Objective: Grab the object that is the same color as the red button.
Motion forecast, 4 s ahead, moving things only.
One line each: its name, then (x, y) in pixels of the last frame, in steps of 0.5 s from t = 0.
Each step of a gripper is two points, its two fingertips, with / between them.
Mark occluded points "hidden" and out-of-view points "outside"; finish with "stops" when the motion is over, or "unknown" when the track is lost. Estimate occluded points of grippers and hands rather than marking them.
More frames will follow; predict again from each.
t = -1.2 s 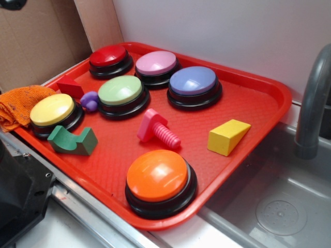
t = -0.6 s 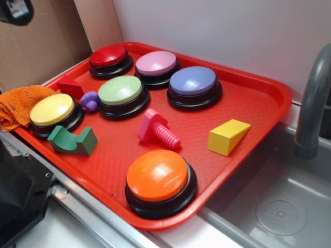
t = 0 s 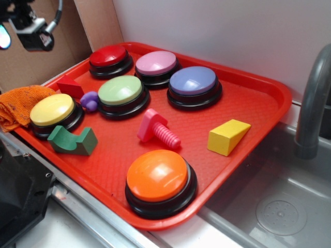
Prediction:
red wedge block: (70, 87) (70, 87) (70, 87) (68, 85) (68, 84) (70, 86) (66, 83) (51, 58) (41, 36)
robot's right gripper: (6, 48)/(42, 50) (25, 69)/(60, 67) (39, 82)/(73, 79) (52, 83)/(84, 79) (57, 87)/(89, 82) (64, 92)/(89, 88) (68, 90)/(84, 89) (53, 59)/(70, 59) (55, 34)/(71, 33)

